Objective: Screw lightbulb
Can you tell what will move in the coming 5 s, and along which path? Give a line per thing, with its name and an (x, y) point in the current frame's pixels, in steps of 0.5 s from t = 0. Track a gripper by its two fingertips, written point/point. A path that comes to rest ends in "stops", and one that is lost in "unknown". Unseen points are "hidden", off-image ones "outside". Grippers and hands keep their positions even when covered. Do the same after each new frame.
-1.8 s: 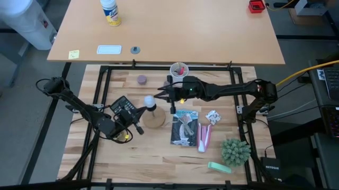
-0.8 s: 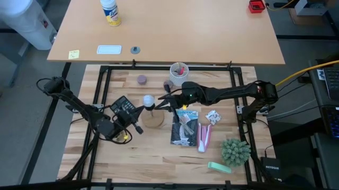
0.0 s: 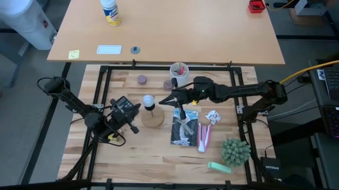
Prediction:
white lightbulb: (149, 101) (149, 101) (148, 100) (147, 98) (147, 98) (147, 98) (148, 97) (147, 94) stops
lamp with round wooden base: (153, 116) (153, 116) (153, 116) (151, 113) (151, 112) (151, 112) (151, 112) (152, 109) stops
robot's left gripper: (140, 104)/(140, 104) (140, 95)/(140, 96) (142, 97)/(142, 97) (143, 103)/(143, 103) (141, 102)/(141, 102) (140, 94)/(140, 94) (141, 97)/(141, 97) (145, 100)/(145, 100) (140, 94)/(140, 94) (142, 90)/(142, 90) (143, 92)/(143, 92)
robot's right gripper: (159, 103)/(159, 103) (153, 104)/(153, 104) (152, 102)/(152, 102) (152, 96)/(152, 95) (153, 92)/(154, 91) (153, 103)/(153, 102) (152, 98)/(152, 97) (153, 93)/(153, 93) (153, 96)/(153, 95) (153, 94)/(154, 94) (153, 91)/(153, 91)

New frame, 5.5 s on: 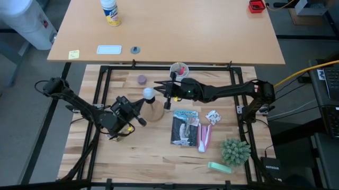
robot's left gripper: (144, 99)/(144, 99) (141, 94)/(141, 94) (142, 90)/(142, 90) (144, 96)/(144, 96) (142, 98)/(142, 98) (140, 88)/(140, 88) (143, 90)/(143, 90) (144, 97)/(144, 97) (140, 89)/(140, 89) (144, 89)/(144, 89) (145, 96)/(145, 96)
robot's right gripper: (154, 88)/(154, 88) (155, 90)/(156, 90) (153, 95)/(153, 95) (154, 91)/(155, 90) (155, 88)/(155, 87) (155, 95)/(155, 94) (154, 90)/(154, 90) (155, 85)/(155, 85) (156, 89)/(156, 88) (154, 93)/(154, 92) (155, 86)/(156, 85)

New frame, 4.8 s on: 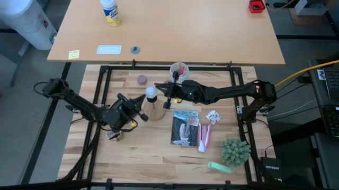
robot's left gripper: (145, 94)/(145, 94) (143, 95)/(143, 95) (141, 85)/(141, 85) (144, 90)/(144, 90) (146, 94)/(146, 94) (145, 94)/(145, 94) (141, 88)/(141, 88) (140, 86)/(140, 86) (143, 89)/(143, 89) (145, 91)/(145, 91) (141, 91)/(141, 91)
robot's right gripper: (155, 88)/(155, 87) (156, 83)/(156, 83) (156, 93)/(156, 92) (154, 92)/(154, 92) (156, 87)/(156, 87) (157, 85)/(157, 84) (167, 87)/(167, 87) (167, 98)/(167, 98) (158, 94)/(158, 93) (157, 90)/(157, 90) (158, 88)/(158, 87)

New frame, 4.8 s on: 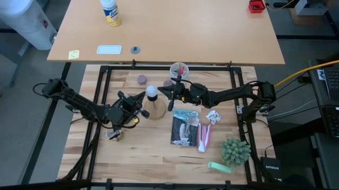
robot's right gripper: (158, 88)/(158, 87) (157, 91)/(157, 90) (158, 90)/(158, 89) (158, 86)/(159, 86) (159, 82)/(159, 82) (158, 90)/(158, 90) (159, 88)/(159, 87) (158, 87)/(158, 86) (162, 78)/(162, 78) (157, 92)/(157, 92) (158, 88)/(158, 88)

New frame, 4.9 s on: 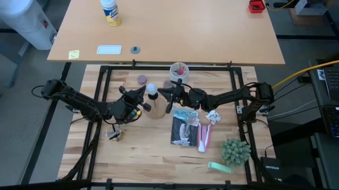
robot's left gripper: (147, 87)/(147, 87) (147, 91)/(147, 91) (146, 90)/(146, 90) (146, 90)/(146, 90) (146, 90)/(147, 90) (144, 92)/(144, 92) (142, 90)/(142, 90) (141, 85)/(141, 85) (141, 82)/(141, 82) (146, 81)/(146, 81) (146, 81)/(146, 81)
robot's right gripper: (157, 89)/(158, 89) (158, 87)/(158, 87) (158, 88)/(158, 88) (157, 87)/(158, 87) (157, 89)/(158, 89) (157, 90)/(157, 90) (161, 88)/(161, 88) (160, 94)/(161, 90) (156, 98)/(159, 91) (155, 97)/(158, 89) (153, 97)/(157, 89)

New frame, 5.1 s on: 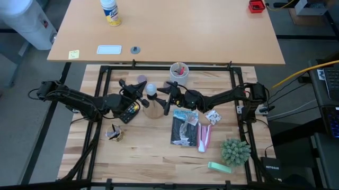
robot's left gripper: (146, 81)/(146, 81) (147, 83)/(147, 83) (147, 87)/(147, 87) (148, 92)/(148, 92) (143, 85)/(143, 85) (145, 85)/(145, 85) (148, 91)/(148, 91) (149, 93)/(149, 93) (144, 84)/(144, 84) (130, 80)/(130, 80) (140, 86)/(140, 86)

